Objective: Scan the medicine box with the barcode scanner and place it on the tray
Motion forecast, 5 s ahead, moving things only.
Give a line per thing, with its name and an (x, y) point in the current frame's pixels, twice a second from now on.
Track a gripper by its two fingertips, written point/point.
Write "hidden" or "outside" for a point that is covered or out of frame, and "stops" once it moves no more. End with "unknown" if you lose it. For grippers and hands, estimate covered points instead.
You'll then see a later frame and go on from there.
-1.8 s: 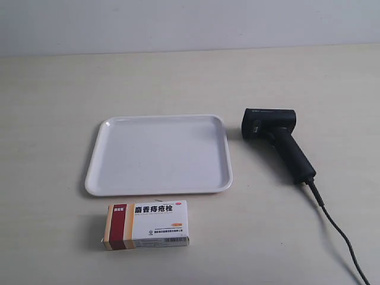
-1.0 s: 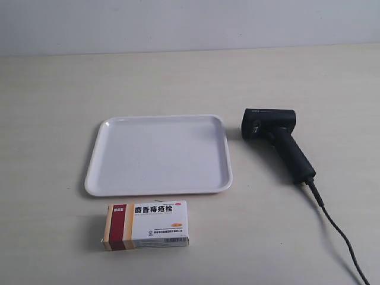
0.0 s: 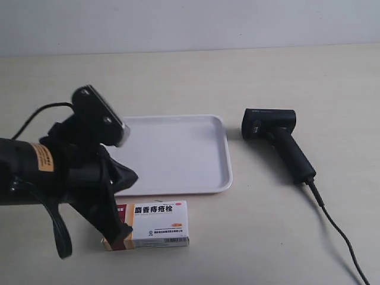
white and red medicine box: (146, 225) (146, 225) (144, 216) (151, 194) (138, 145) (138, 124) (139, 128) (137, 135) (138, 135) (140, 134) (144, 137)
black handheld barcode scanner: (280, 141) (280, 141) (280, 141) (280, 141) (280, 141) (280, 141) (296, 124) (296, 115) (292, 119) (293, 116) (282, 128)
white rectangular tray: (160, 155) (160, 155) (161, 150) (161, 146) stops
robot's left gripper: (131, 181)/(132, 181) (139, 183)/(159, 242) (140, 188)/(158, 238) (149, 204)/(158, 240) (123, 114)/(137, 146) (139, 117)/(148, 144) (134, 119)/(142, 146) (133, 124)/(139, 151) (134, 126)/(139, 152) (135, 126)/(140, 153) (143, 127)/(155, 146)
robot's right gripper: outside outside outside outside (324, 97)/(333, 98) (258, 123)/(300, 118) (268, 132)/(297, 122) (271, 110)/(300, 91) (268, 122)/(295, 102) (275, 112)/(302, 91) (260, 126)/(287, 114)

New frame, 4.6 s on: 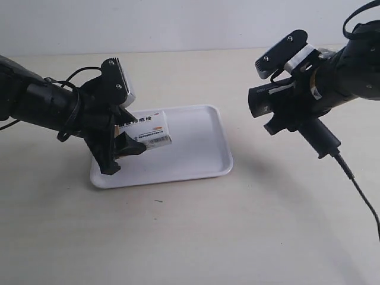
white and red medicine box: (140, 134) (145, 138) (146, 141) stops
black handheld barcode scanner: (293, 115) (280, 131) (277, 135) (277, 134) (283, 137) stops
robot's left gripper: (135, 125)/(142, 152) (143, 128)/(155, 148) (139, 124)/(161, 156) (136, 100)/(160, 136) (108, 95)/(111, 98) (13, 135)/(14, 136) outside outside outside outside outside
robot's right gripper: (272, 114)/(299, 95) (260, 128)/(287, 117) (257, 134)/(284, 124) (256, 105)/(301, 96) (341, 3)/(350, 2) outside outside outside stops

